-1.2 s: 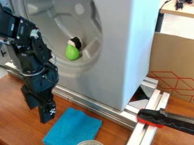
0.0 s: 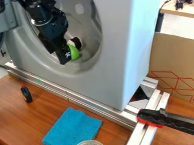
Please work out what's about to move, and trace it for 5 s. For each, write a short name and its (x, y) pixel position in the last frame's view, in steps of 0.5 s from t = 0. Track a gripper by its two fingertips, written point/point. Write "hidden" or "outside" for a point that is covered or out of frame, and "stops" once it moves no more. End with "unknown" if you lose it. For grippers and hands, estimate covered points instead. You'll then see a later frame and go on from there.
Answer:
green pear: (72, 53) (72, 53) (72, 53) (72, 53) (72, 53) (69, 59) (68, 73) (83, 96) (97, 115) (102, 127) (104, 134)
black robot gripper: (51, 53)/(63, 64) (55, 50)/(67, 58) (56, 49)/(68, 56) (61, 52)/(73, 58) (65, 55)/(76, 59) (62, 62)/(72, 67) (61, 75)/(72, 82) (76, 96)/(87, 104) (89, 115)/(100, 124) (94, 125)/(105, 137) (95, 132)/(108, 142)

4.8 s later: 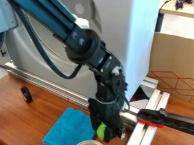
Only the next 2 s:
green pear: (103, 132) (104, 136) (104, 140) (105, 141) (105, 141)
black robot gripper: (95, 130)/(107, 142) (95, 135)/(110, 143) (94, 140)/(113, 144) (89, 134)/(108, 141) (81, 120)/(99, 133)

